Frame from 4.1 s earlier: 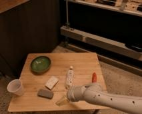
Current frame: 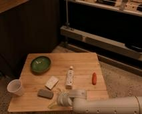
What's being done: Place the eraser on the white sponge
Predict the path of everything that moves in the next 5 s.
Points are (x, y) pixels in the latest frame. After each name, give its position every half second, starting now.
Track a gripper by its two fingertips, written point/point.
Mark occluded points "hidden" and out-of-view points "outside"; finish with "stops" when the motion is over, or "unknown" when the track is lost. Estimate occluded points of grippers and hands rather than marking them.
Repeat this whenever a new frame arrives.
robot's right gripper: (57, 89)/(49, 106) (58, 88)/(50, 104) (56, 87)/(49, 103) (53, 88)/(47, 104) (53, 88)/(47, 104) (53, 88)/(46, 104) stops

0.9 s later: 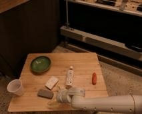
robot's right gripper: (57, 87)/(49, 103) (54, 88)/(48, 103) (53, 88)/(47, 104) (53, 88)/(46, 104) (52, 89)/(45, 104) stops

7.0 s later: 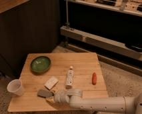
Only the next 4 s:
gray rectangular eraser: (45, 94) (45, 94) (45, 94) (43, 92) (36, 86) (34, 77) (40, 72) (48, 73) (54, 73)
robot's right gripper: (49, 95)/(49, 96) (49, 96)/(48, 97) (49, 96)/(48, 96) (47, 94)/(47, 95) (39, 89)/(39, 90) (36, 80)/(36, 81) (48, 75)/(48, 76) (58, 76)/(57, 77) (57, 76)/(56, 77)

